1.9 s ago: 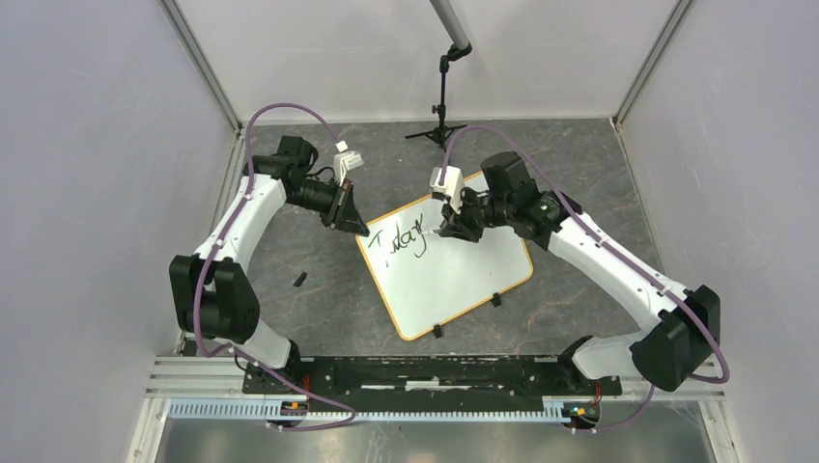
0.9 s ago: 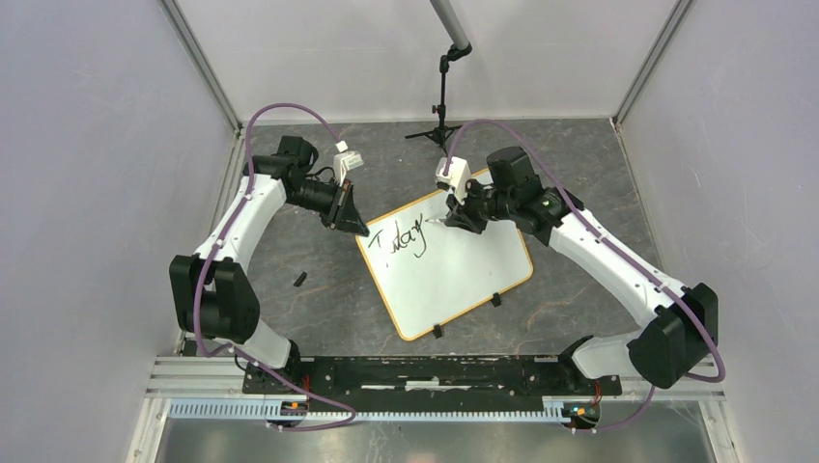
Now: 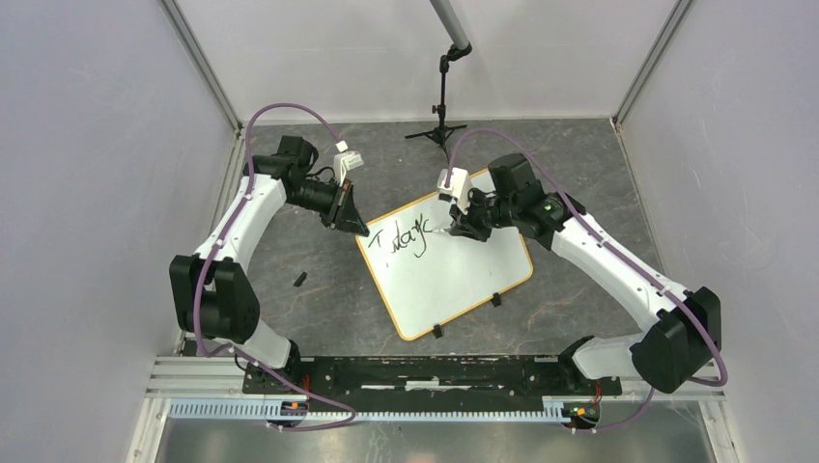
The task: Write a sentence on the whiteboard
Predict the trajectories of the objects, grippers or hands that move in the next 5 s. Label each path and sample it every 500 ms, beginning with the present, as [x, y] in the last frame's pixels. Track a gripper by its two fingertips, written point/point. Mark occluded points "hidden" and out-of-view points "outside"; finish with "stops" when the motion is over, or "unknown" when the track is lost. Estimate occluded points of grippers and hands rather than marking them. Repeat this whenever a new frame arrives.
white marker pen: [456, 230] [458, 236] [454, 237] [469, 218] [477, 211] [474, 212] [467, 219] [469, 215] [464, 215] [464, 225] [470, 221]
robot's right gripper: [452, 228]/[453, 226] [454, 238]/[454, 236] [449, 238]/[449, 235] [466, 215]/[467, 213] [475, 208]/[476, 206] [471, 211]/[472, 208] [466, 218]/[466, 215] [466, 214]/[467, 212] [461, 214]/[462, 212] [459, 225]/[460, 222] [464, 226]/[465, 223]

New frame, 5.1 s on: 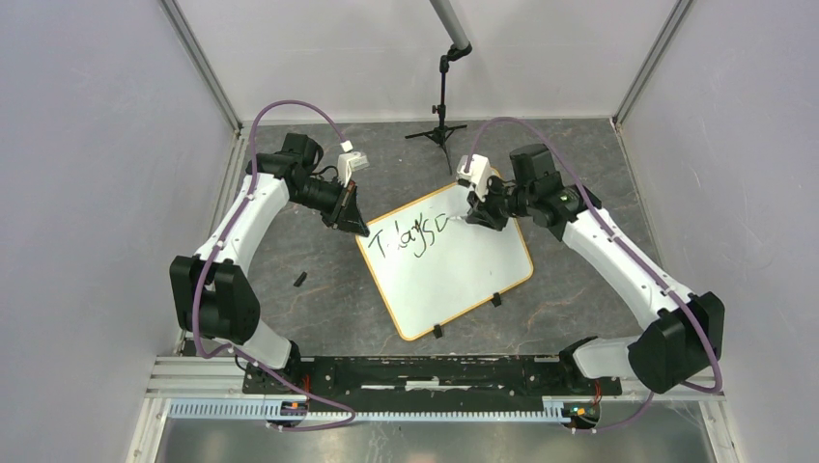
white marker pen: [472, 217] [473, 215] [475, 226] [476, 221] [456, 262] [440, 287] [430, 290] [431, 286] [431, 284] stops
robot's left gripper: [369, 233]/[369, 234] [369, 233]/[369, 234] [369, 233]/[369, 233] [369, 231]/[371, 233] [362, 242]/[372, 251] [372, 245]/[376, 248] stops
robot's right gripper: [468, 216]/[469, 214] [468, 211]/[469, 209] [470, 226]/[471, 224] [468, 220]/[469, 218] [451, 265]/[451, 263] [434, 288]/[434, 286] [426, 289]/[426, 286] [426, 286]/[426, 283] stops

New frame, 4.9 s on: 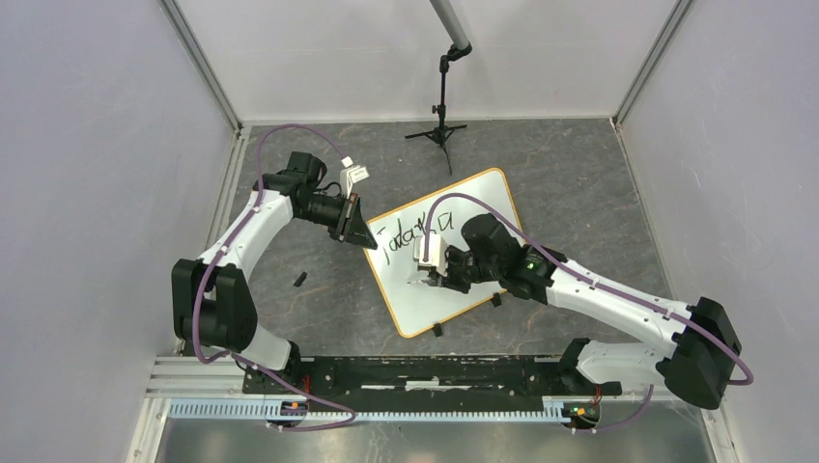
white marker pen: [434, 280] [431, 275] [428, 277] [430, 289] [431, 301] [426, 295] [431, 289] [434, 285] [435, 284] [439, 291] [438, 292]
robot's right gripper: [428, 280]/[428, 278] [426, 274]/[427, 271] [422, 277]/[422, 274] [427, 287]/[427, 284] [427, 308]/[426, 305] [419, 293]/[419, 291] [426, 285]/[426, 282] [429, 283]/[429, 280] [430, 281]/[430, 279] [435, 291]/[435, 289] [435, 292]/[435, 290]

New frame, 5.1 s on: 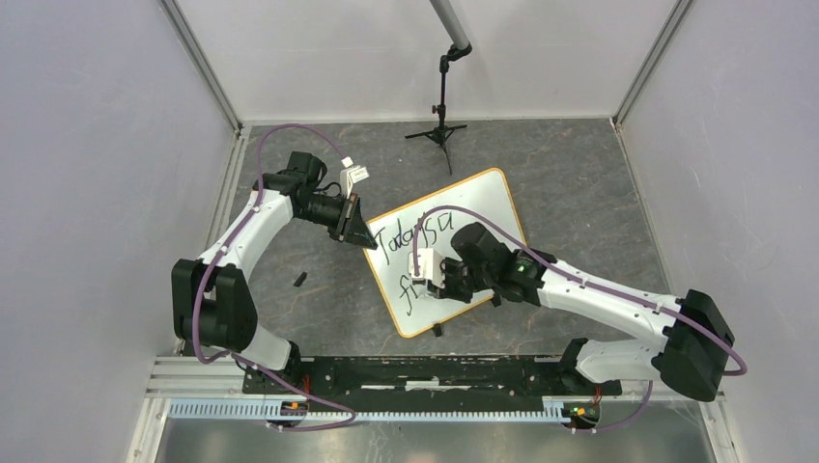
white marker pen: [438, 292] [440, 283] [443, 281] [444, 282] [446, 281] [443, 278] [443, 286] [445, 287] [447, 283] stops
robot's right gripper: [435, 291]/[435, 289] [434, 281]/[434, 278] [436, 282]/[436, 279] [438, 284]/[438, 282] [443, 279]/[443, 277] [439, 276]/[440, 274] [439, 287]/[439, 284] [445, 288]/[445, 285] [446, 277]/[446, 275] stops

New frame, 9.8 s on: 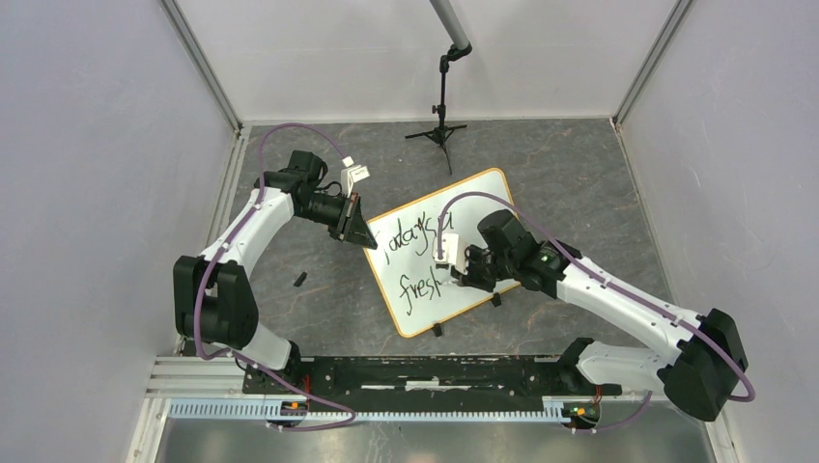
white marker pen: [463, 281] [468, 290] [468, 266] [475, 269] [479, 268] [481, 266] [480, 265] [483, 261] [480, 261] [476, 268] [486, 274]
robot's right gripper: [459, 279]/[459, 277] [463, 291]/[463, 288] [464, 267]/[465, 264] [472, 269]/[473, 266] [480, 262]/[481, 260] [479, 265]/[479, 263] [478, 264]/[478, 261] [481, 260]/[481, 258] [477, 260]/[478, 258] [473, 269]/[474, 266] [483, 274]/[484, 272]

